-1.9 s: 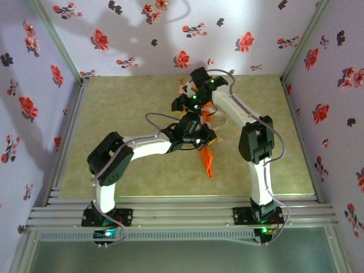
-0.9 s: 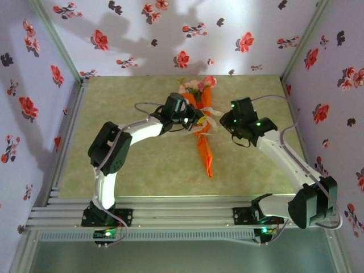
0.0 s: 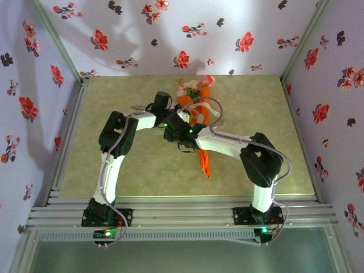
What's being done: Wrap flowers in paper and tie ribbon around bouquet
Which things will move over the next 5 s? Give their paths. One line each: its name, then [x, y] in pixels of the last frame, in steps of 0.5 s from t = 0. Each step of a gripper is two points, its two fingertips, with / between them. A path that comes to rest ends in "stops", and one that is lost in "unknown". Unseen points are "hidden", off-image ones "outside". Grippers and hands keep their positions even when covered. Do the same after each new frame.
cream ribbon: [202, 120] [201, 120] [201, 120] [201, 120] [201, 121] [201, 123] [201, 125] [202, 127] [202, 130] [203, 133] [204, 133]
robot's left gripper: [193, 117]/[193, 117] [191, 115]/[191, 115] [190, 115]/[190, 115] [190, 115]/[190, 115] [191, 115]/[191, 115] [192, 108]/[192, 108] [191, 107]/[191, 107] [187, 110]/[187, 110] [180, 119]/[180, 119] [176, 121]/[176, 121] [172, 121]/[172, 121]
robot's right gripper: [169, 133]/[176, 134] [169, 135]/[175, 136] [169, 137]/[174, 137] [173, 137]/[173, 137] [176, 138]/[177, 138] [206, 140]/[206, 140] [232, 145]/[233, 145] [252, 156]/[253, 156] [260, 173]/[260, 173] [268, 174]/[268, 174] [275, 168]/[275, 169]

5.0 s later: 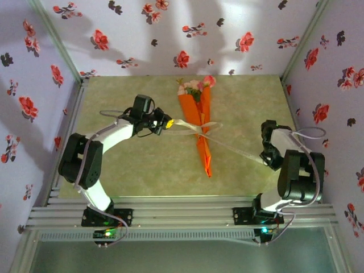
robot's left gripper: [172, 121]/[172, 121] [170, 124]/[170, 124] [170, 124]/[170, 124] [171, 124]/[171, 124] [172, 124]/[172, 124] [172, 123]/[172, 123] [172, 123]/[172, 123] [172, 123]/[172, 123] [172, 123]/[172, 123] [167, 137]/[169, 132] [182, 136]/[188, 128]
robot's right gripper: [275, 168]/[275, 169] [283, 162]/[283, 162] [270, 149]/[278, 157] [218, 144]/[230, 145] [214, 147]/[224, 146] [219, 145]/[222, 144] [223, 140]/[224, 140] [228, 142]/[229, 142] [231, 139]/[231, 139] [225, 141]/[225, 141] [223, 137]/[223, 138]

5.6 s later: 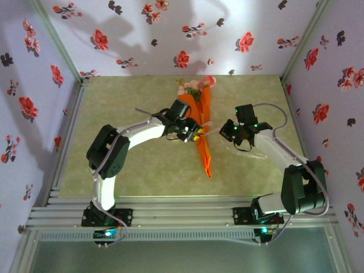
robot's left gripper: [200, 136]/[202, 132] [198, 138]/[201, 133] [202, 141]/[204, 135] [194, 137]/[196, 132] [194, 133]/[197, 127] [195, 132]/[196, 130] [193, 136]/[196, 129] [202, 138]/[206, 131] [205, 140]/[208, 134] [207, 136]/[207, 136] [202, 131]/[202, 131]
robot's right gripper: [222, 133]/[222, 133] [221, 132]/[221, 133] [220, 131]/[221, 132] [226, 130]/[226, 131] [229, 133]/[230, 133] [234, 137]/[234, 137] [234, 138]/[235, 139] [232, 137]/[232, 137] [231, 137]/[232, 137] [230, 137]/[230, 137] [223, 142]/[223, 143]

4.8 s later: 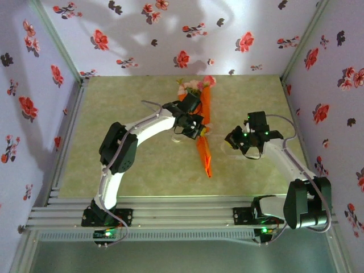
robot's right gripper: [225, 141]/[226, 141] [220, 135]/[224, 139] [211, 120]/[213, 128] [209, 123]/[210, 131] [214, 106]/[217, 112] [202, 116]/[206, 121] [201, 124]/[206, 129] [200, 124]/[205, 130] [200, 122]/[204, 128] [200, 124]/[205, 130] [200, 125]/[205, 132]

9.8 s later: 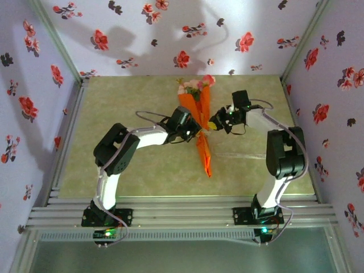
robot's left gripper: [201, 129]/[201, 129] [201, 127]/[201, 127] [202, 125]/[202, 125] [202, 127]/[202, 127] [197, 133]/[201, 128] [201, 128]/[205, 122] [202, 133]/[204, 132] [199, 133]/[203, 129] [202, 129]/[205, 125] stops
robot's right gripper: [209, 124]/[209, 125] [207, 127]/[209, 129] [205, 125]/[208, 128] [204, 128]/[206, 130] [207, 131]/[207, 131] stops

